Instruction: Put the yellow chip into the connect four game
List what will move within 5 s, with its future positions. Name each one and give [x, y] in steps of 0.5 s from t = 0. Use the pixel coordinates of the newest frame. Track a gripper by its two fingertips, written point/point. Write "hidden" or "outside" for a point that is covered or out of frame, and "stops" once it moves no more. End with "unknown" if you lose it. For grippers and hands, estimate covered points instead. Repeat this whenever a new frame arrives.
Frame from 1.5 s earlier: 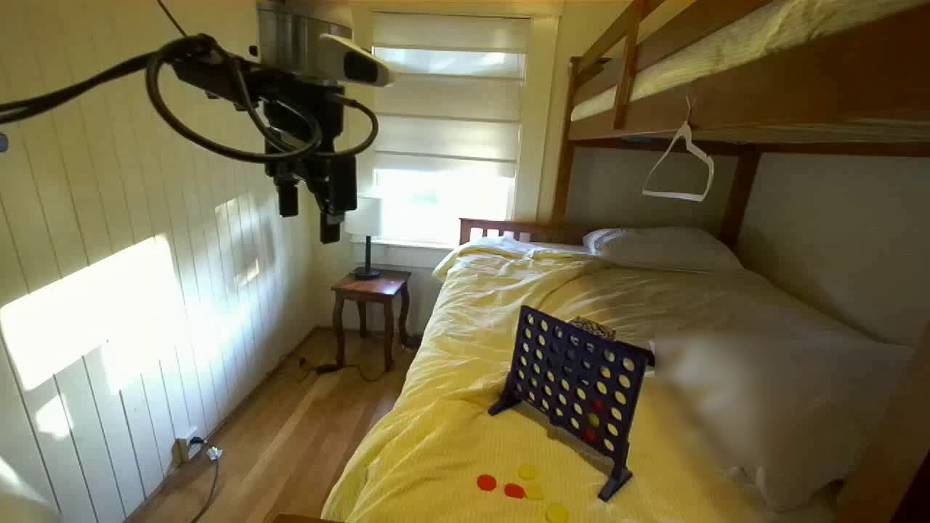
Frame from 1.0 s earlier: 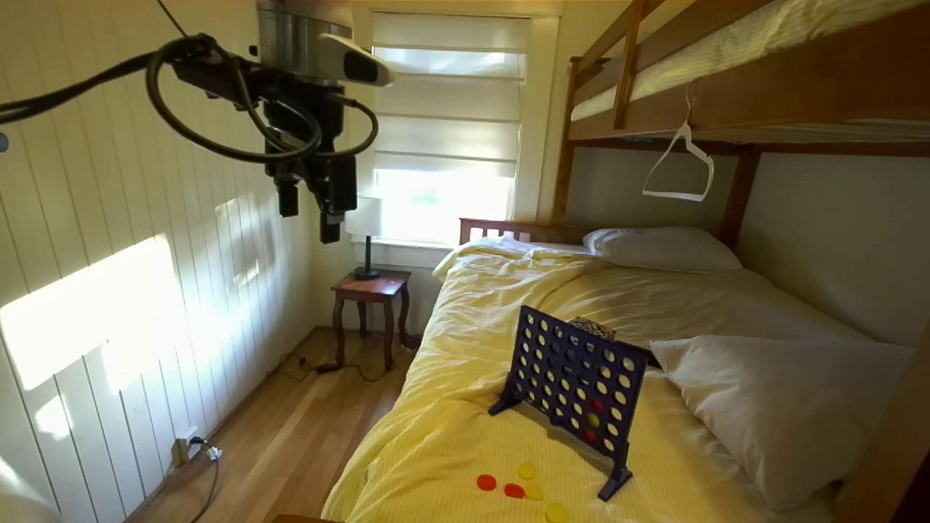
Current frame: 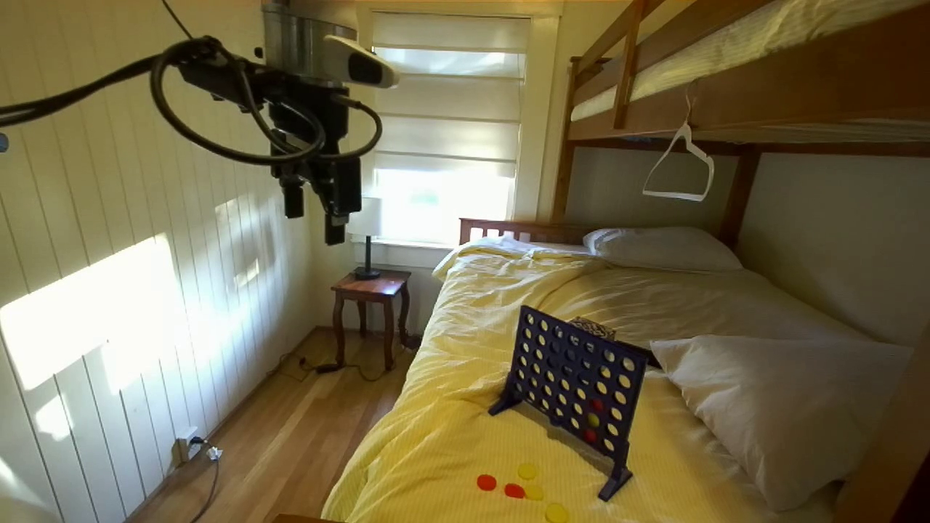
gripper: [338, 242]/[301, 218] [430, 299]/[401, 266] [489, 355]/[455, 314] [497, 366]/[461, 324] [498, 385]/[462, 347] [511, 419]/[466, 392] [522, 436]/[476, 412] [533, 460]/[488, 434] [543, 484]/[499, 455] [550, 478]/[510, 448] [547, 473]/[515, 450]

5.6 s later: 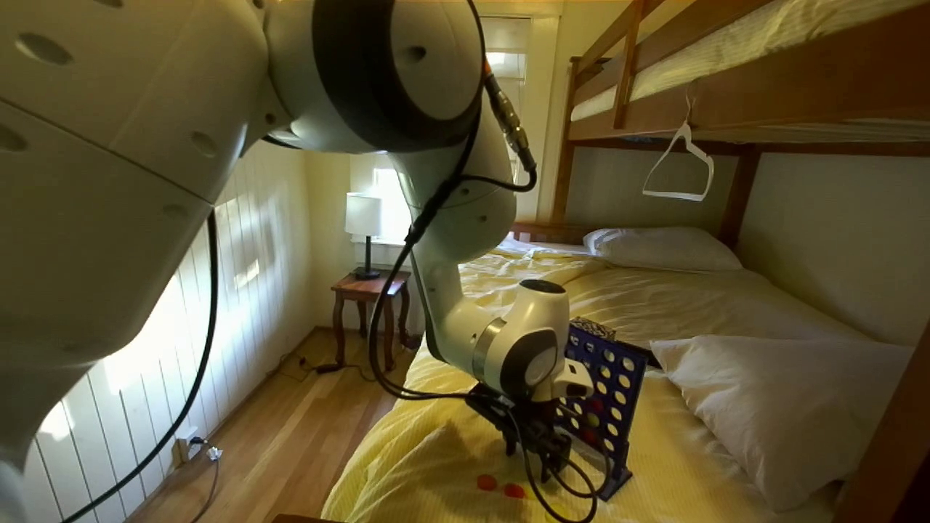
yellow chip: [527, 471] [527, 471] [527, 471] [526, 469] [526, 468] [540, 431] [559, 395] [578, 372] [570, 347] [567, 334] [568, 334]
gripper: [545, 477]/[513, 454] [537, 478]/[517, 463] [542, 478]/[514, 458] [535, 474]/[520, 463] [535, 473]/[521, 462] [549, 436]/[535, 426] [570, 398]/[554, 388] [597, 370]/[580, 360] [583, 344]/[567, 335] [582, 328]/[566, 319] [582, 328]/[567, 319]

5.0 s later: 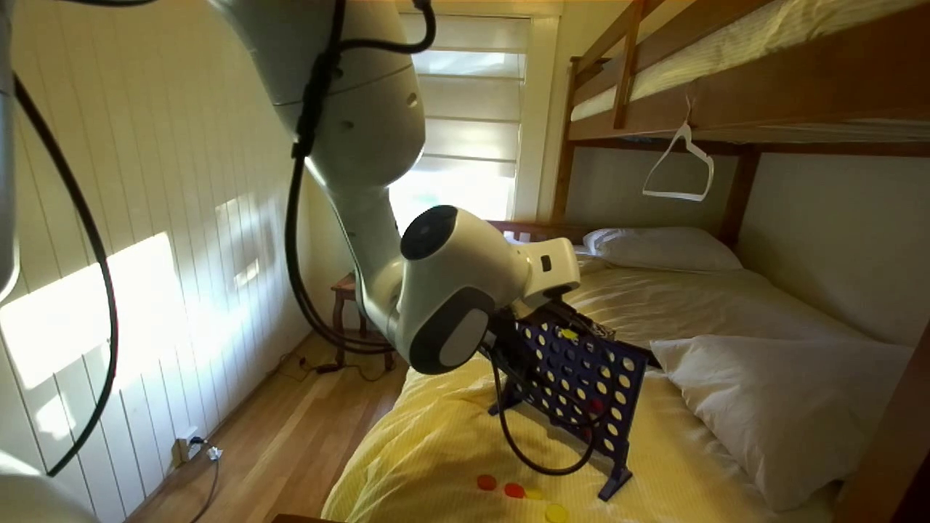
yellow chip: [568, 334] [571, 332] [578, 326] [585, 323] stops

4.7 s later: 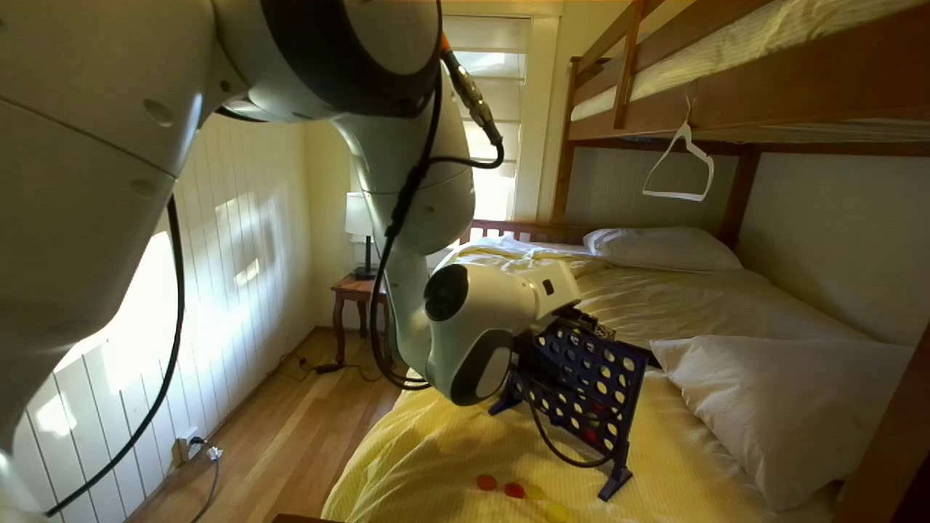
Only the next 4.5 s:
gripper: [588, 321]/[572, 315] [588, 316]/[572, 310] [588, 316]/[572, 311] [586, 318]/[570, 312] [586, 319]/[571, 313] [585, 324]/[570, 318] [590, 326]/[563, 316] [596, 326]/[554, 312] [597, 313]/[555, 299] [602, 314]/[558, 298]

